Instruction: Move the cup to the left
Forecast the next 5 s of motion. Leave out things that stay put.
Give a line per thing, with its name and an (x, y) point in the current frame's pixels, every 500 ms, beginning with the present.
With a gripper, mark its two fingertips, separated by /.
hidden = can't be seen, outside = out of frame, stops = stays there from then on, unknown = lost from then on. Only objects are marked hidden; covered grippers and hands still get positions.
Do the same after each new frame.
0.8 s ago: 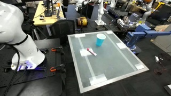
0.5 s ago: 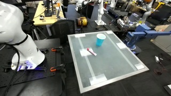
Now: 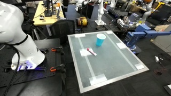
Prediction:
gripper: (67, 11)/(66, 6) (74, 12)/(74, 7) (87, 14)/(87, 9) (96, 21)/(95, 15) (99, 30)/(99, 24) (100, 36)/(99, 30) (100, 39)/(100, 33) (101, 41)/(100, 35) (101, 43)/(100, 38) (100, 44)/(100, 41) (100, 42)/(100, 42)

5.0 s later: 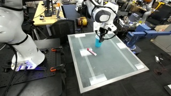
blue plastic cup: (99, 41) (100, 38) (102, 31) (102, 31) (102, 31) (103, 31) (104, 31) (105, 31) (105, 32) stops
gripper: (100, 42)/(100, 42) (101, 40)/(101, 40) (103, 32)/(103, 32) (103, 32)/(103, 32) (104, 33)/(104, 32) (105, 32)/(105, 32) (107, 32)/(107, 32) (107, 32)/(107, 32) (108, 32)/(107, 32) (109, 33)/(107, 31) (111, 31)/(107, 27)

